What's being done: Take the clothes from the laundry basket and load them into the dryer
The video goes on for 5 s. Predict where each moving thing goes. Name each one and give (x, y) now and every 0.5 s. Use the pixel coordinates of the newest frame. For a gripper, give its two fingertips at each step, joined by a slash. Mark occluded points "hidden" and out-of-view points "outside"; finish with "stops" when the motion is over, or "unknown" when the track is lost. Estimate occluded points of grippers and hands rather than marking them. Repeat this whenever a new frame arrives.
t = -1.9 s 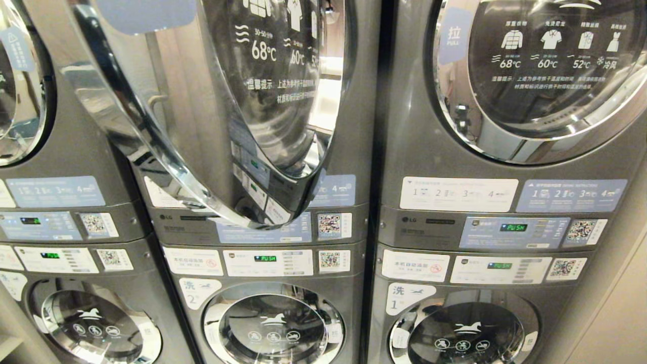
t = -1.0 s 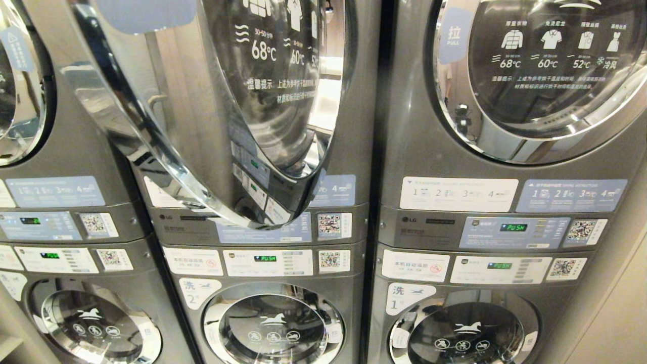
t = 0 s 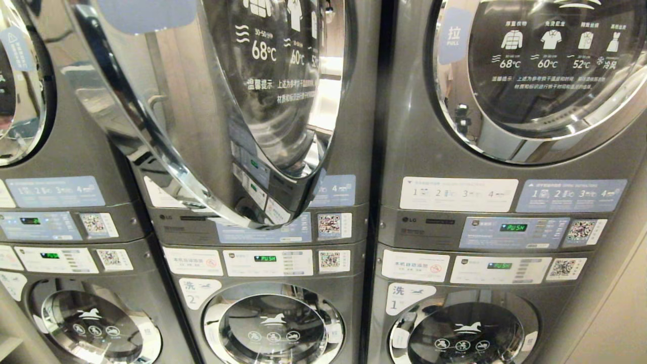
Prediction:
round chrome-rimmed dryer door: (231, 35) (221, 35) (181, 24) (174, 22) (176, 22) (187, 24) (199, 26) (207, 27) (213, 29) (219, 30) (222, 32)
left gripper: outside outside outside outside outside (40, 34)/(45, 39) (76, 37)/(80, 42) (97, 51)/(101, 56) (109, 68)/(114, 73) (122, 86)/(127, 90) (132, 92)/(136, 96)

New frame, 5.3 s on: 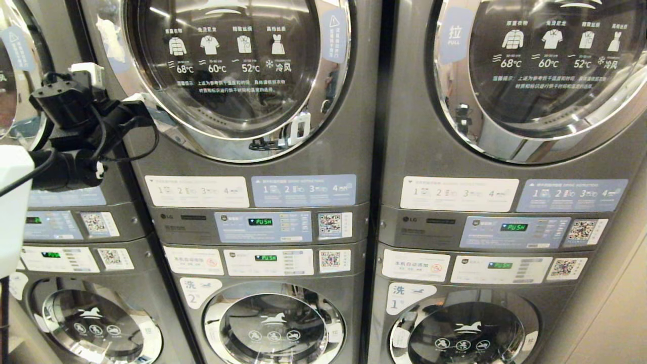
left gripper: (139, 96)/(143, 100) (144, 100)/(148, 104) (150, 102)/(154, 106) (154, 104)/(158, 108) (157, 106)/(161, 110) (160, 108)/(164, 112) (165, 111)/(169, 115) (168, 114)/(172, 118) (168, 113)/(172, 117) (161, 103)/(166, 107) (142, 93)/(146, 97)

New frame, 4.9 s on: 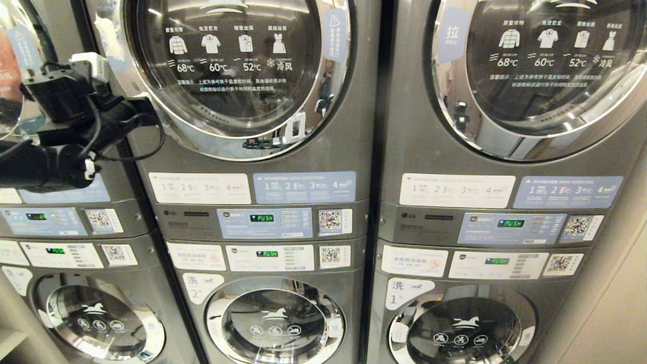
left gripper: (145, 94)/(149, 98) (125, 87)/(130, 92) (133, 86)/(139, 90) (145, 94)/(149, 99) (156, 104)/(160, 108) (166, 112)/(170, 116) (177, 117)/(181, 121) (165, 119)/(169, 124) (121, 124)/(126, 130) (82, 145)/(87, 152) (105, 333)/(111, 340)

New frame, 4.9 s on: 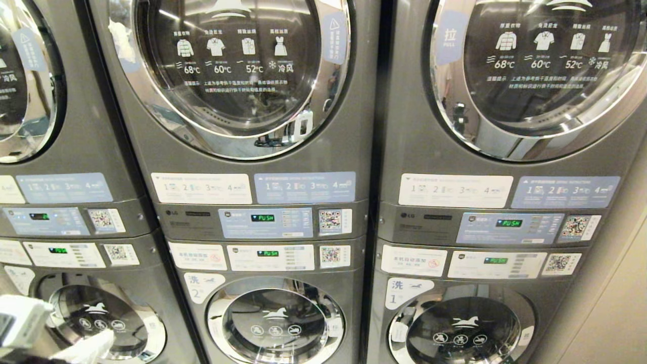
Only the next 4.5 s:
round chrome-rimmed dryer door: (229, 34) (229, 34) (229, 34) (229, 34) (229, 34) (229, 34) (231, 34) (242, 34) (284, 34) (326, 34)

